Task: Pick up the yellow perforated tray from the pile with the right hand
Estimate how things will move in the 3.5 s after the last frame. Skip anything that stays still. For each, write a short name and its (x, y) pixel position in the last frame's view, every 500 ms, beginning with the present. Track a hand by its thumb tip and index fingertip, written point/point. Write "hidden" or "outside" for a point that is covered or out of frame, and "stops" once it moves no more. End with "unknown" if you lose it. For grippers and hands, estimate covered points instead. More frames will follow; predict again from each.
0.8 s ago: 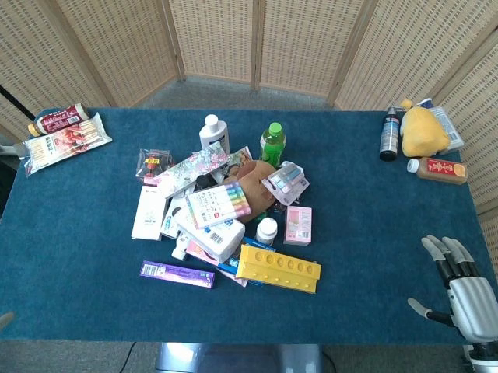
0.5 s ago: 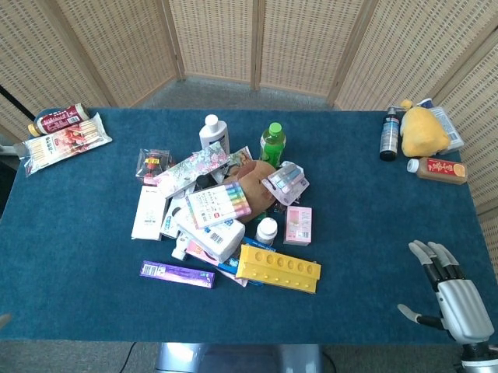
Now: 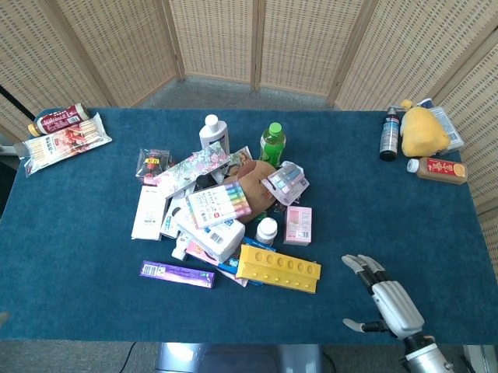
yellow perforated tray: (279, 269) (279, 269) (279, 269) (279, 269) (279, 269) (290, 265) (300, 260) (306, 250)
right robot hand: (344, 320)/(343, 258) (307, 302)/(305, 244) (296, 295)/(296, 239) (285, 293)/(287, 238) (280, 292)/(283, 239) (288, 287)/(295, 242) (295, 280)/(306, 242) (300, 272)/(312, 232)

